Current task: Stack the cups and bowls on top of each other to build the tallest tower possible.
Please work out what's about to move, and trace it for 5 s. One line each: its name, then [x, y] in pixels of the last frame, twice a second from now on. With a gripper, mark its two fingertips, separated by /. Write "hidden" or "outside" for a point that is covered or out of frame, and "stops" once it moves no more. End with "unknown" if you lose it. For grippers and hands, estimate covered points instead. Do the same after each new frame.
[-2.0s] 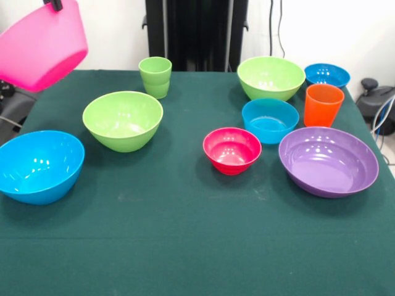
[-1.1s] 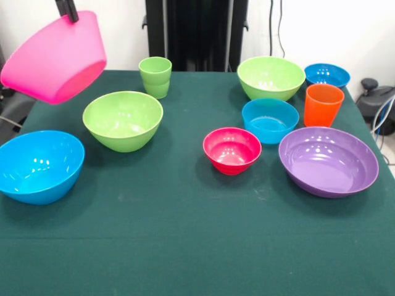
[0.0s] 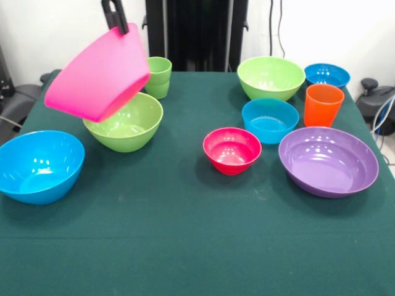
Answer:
large pink bowl: [99, 73] [117, 82] [135, 91] [164, 109] [183, 121] [200, 134] [226, 149] [250, 163] [273, 172] [309, 176] [344, 162]
small red bowl: [232, 150] [232, 150] [232, 150] [232, 150] [233, 150] [239, 150] [240, 148] stops
gripper: [125, 34]/[125, 34] [142, 41]/[142, 41] [166, 55]/[166, 55] [197, 67]/[197, 67] [216, 80]/[216, 80] [228, 93]/[228, 93] [256, 104]/[256, 104] [282, 118]/[282, 118] [300, 128]/[300, 128] [329, 124]/[329, 124] [366, 98]/[366, 98]

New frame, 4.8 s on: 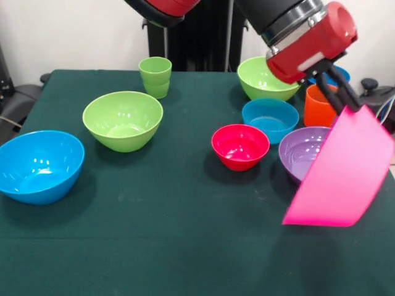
large pink bowl: [341, 169] [349, 152] [335, 131] [336, 113] [356, 100] [350, 98] [313, 98] [277, 99] [271, 102] [277, 105] [281, 107]
gripper: [353, 112]/[353, 112] [365, 82]/[365, 82] [338, 52]/[338, 52] [331, 33]/[331, 33] [343, 21]/[343, 21] [336, 21]/[336, 21] [298, 27]/[298, 27] [263, 27]/[263, 27] [257, 32]/[257, 32] [265, 37]/[265, 37] [267, 37]/[267, 37]

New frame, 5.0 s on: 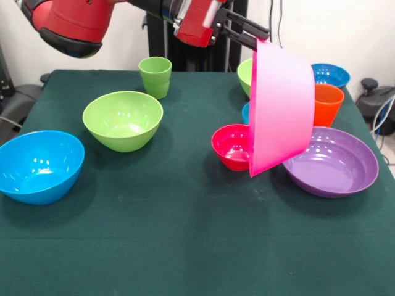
large pink bowl: [281, 107] [263, 106] [243, 103] [226, 101] [222, 99] [237, 97] [206, 88] [211, 91] [215, 93] [200, 134] [200, 147]
small red bowl: [240, 147] [240, 147] [240, 147] [240, 147] [240, 147] [240, 147] [240, 147] [240, 147] [240, 147] [252, 144] [257, 142]
light green bowl: [123, 121] [123, 121] [123, 121] [123, 121] [123, 121] [123, 121] [123, 121] [123, 121] [123, 121] [116, 118] [115, 118]
gripper: [267, 37]/[267, 37] [249, 37]/[249, 37] [227, 35]/[227, 35] [212, 34]/[212, 34] [207, 32]/[207, 32] [220, 28]/[220, 28] [231, 22]/[229, 28] [239, 6]/[230, 36] [245, 2]/[237, 32] outside/[243, 26] outside/[257, 19]

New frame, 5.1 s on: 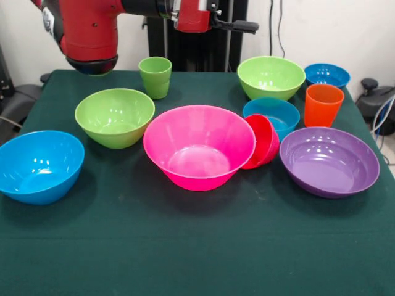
gripper: outside/[259, 18] outside/[258, 20] [239, 25]/[225, 51] [197, 66]/[177, 85] [172, 90]/[149, 102] [161, 107]/[137, 113] [142, 110]/[119, 113] [121, 116]/[99, 117] [117, 125]/[95, 126] [122, 129]/[101, 130] [126, 130]/[105, 131]

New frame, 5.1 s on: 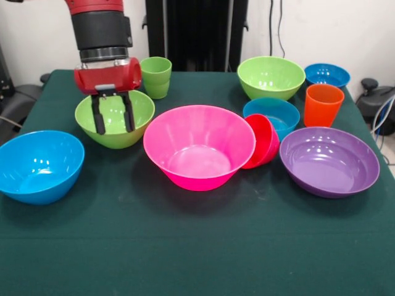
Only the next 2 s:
gripper: [129, 131]/[108, 133] [149, 139]/[128, 141] [154, 140]/[133, 143] [159, 144]/[139, 146] [175, 152]/[155, 154]

